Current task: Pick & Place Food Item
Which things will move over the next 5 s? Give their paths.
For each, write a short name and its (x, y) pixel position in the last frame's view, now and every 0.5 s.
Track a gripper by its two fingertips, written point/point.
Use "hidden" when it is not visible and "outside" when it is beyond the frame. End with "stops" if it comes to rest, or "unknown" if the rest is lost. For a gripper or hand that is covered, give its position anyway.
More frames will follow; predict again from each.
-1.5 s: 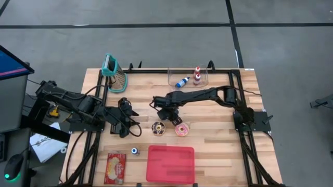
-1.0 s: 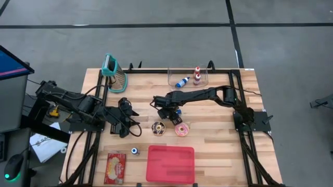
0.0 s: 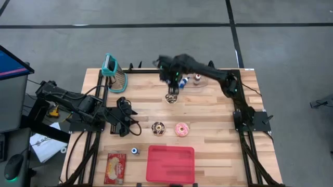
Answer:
blue glue bottle: (172, 85) (177, 85) (182, 84) (187, 84) (188, 84) (189, 84) (189, 84) hidden hidden hidden hidden
blue glue bottle: (135, 152) (135, 152) (135, 152) (135, 152) (135, 152) (135, 152) (135, 152) (136, 151) (144, 135) (156, 107) (165, 87)
robot's left gripper: (138, 114)/(139, 122) (138, 113)/(140, 120) (138, 112)/(140, 119) (137, 113)/(139, 120) (129, 132)/(127, 140) (132, 143)/(130, 153) (134, 146)/(132, 156) (137, 146)/(135, 153) (145, 136)/(145, 140) (153, 97)/(154, 100) (162, 82)/(163, 84)
robot's right gripper: (172, 87)/(172, 83) (182, 78)/(184, 74) (181, 80)/(183, 77) (182, 84)/(184, 81) (183, 91)/(185, 86) (182, 94)/(185, 88) (181, 99)/(184, 93) (180, 99)/(184, 94) (180, 99)/(183, 92) (179, 94)/(182, 87) (174, 87)/(177, 80)

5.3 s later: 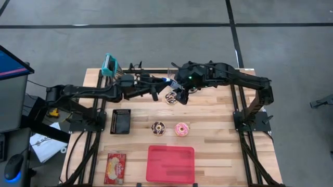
blue glue bottle: (172, 84) (173, 82) (174, 81) (177, 75) (184, 71) (183, 77) (181, 83) (180, 88) stops
robot's left gripper: (169, 79)/(170, 82) (170, 79)/(171, 81) (169, 78)/(171, 80) (156, 72)/(159, 78) (149, 79)/(152, 85) (152, 82)/(155, 88) (152, 85)/(155, 90) (152, 93)/(155, 100) (142, 112)/(144, 120) (129, 126)/(129, 135) (117, 148)/(116, 157)
robot's right gripper: (174, 90)/(177, 81) (174, 87)/(177, 79) (174, 85)/(176, 82) (178, 78)/(180, 75) (186, 77)/(188, 75) (185, 82)/(187, 81) (184, 84)/(187, 81) (180, 85)/(183, 82) (177, 95)/(179, 92) (188, 102)/(192, 97) (197, 104)/(202, 99)

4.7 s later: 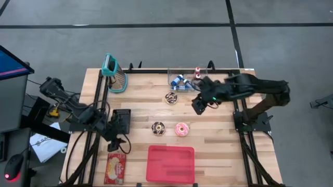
red food packet: (115, 169) (115, 169) (115, 169) (115, 169) (115, 169) (116, 170) (123, 164) (133, 150) (156, 154) (166, 161) (166, 166)
black plastic basket: (121, 122) (121, 122) (121, 122) (119, 123) (116, 125) (115, 128) stops
robot's left gripper: (127, 134)/(126, 142) (114, 151)/(113, 159) (117, 152)/(118, 159) (119, 150)/(120, 157) (120, 154)/(120, 157) (121, 158)/(121, 158) (125, 154)/(125, 154) (131, 151)/(131, 151) (154, 151)/(154, 151) (170, 156)/(170, 157) (164, 146)/(164, 151)
robot's right gripper: (192, 100)/(197, 96) (198, 107)/(202, 103) (200, 115)/(204, 109) (201, 119)/(205, 113) (201, 119)/(205, 113) (201, 118)/(205, 113) (201, 118)/(205, 113) (201, 118)/(205, 113) (201, 117)/(205, 111) (200, 118)/(204, 112) (202, 121)/(205, 114)

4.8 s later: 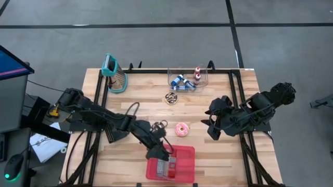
black plastic basket: (115, 128) (115, 128) (115, 128) (115, 128) (118, 127) (121, 128) stops
robot's left gripper: (169, 157)/(168, 160) (140, 131)/(142, 136) (115, 124)/(115, 124) (119, 125)/(119, 125) (126, 126)/(126, 126) (129, 127)/(129, 127) (130, 128)/(130, 128) (132, 128)/(132, 128) (130, 127)/(130, 127) (142, 127)/(142, 127) (154, 126)/(155, 130)
robot's right gripper: (202, 121)/(205, 114) (202, 120)/(205, 113) (200, 114)/(205, 108) (200, 112)/(204, 106) (200, 112)/(204, 107) (200, 112)/(205, 106) (200, 110)/(205, 105) (200, 110)/(205, 104) (200, 110)/(205, 104) (202, 108)/(207, 102) (203, 107)/(208, 102)

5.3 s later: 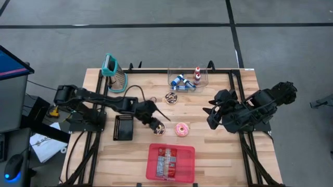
chocolate sprinkle donut: (159, 128) (159, 128) (159, 128) (159, 128) (159, 128) (160, 127) (150, 119) (140, 119) (129, 121) (124, 122) (125, 122)
robot's left gripper: (156, 124)/(159, 126) (152, 119)/(155, 122) (153, 121)/(158, 125) (153, 123)/(158, 128) (155, 123)/(158, 126) (157, 123)/(158, 125) (151, 114)/(152, 115) (123, 117)/(125, 118) (121, 112)/(122, 113) (124, 116)/(124, 118) (123, 118)/(124, 120)

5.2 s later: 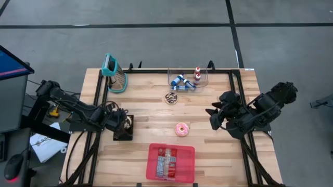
robot's left gripper: (123, 118)/(124, 120) (123, 118)/(124, 120) (123, 117)/(124, 121) (122, 116)/(124, 120) (133, 117)/(134, 121) (162, 101)/(163, 105) (165, 92)/(170, 96) (163, 90)/(169, 94) (164, 94)/(170, 98) (165, 96)/(171, 100) (166, 96)/(173, 99)

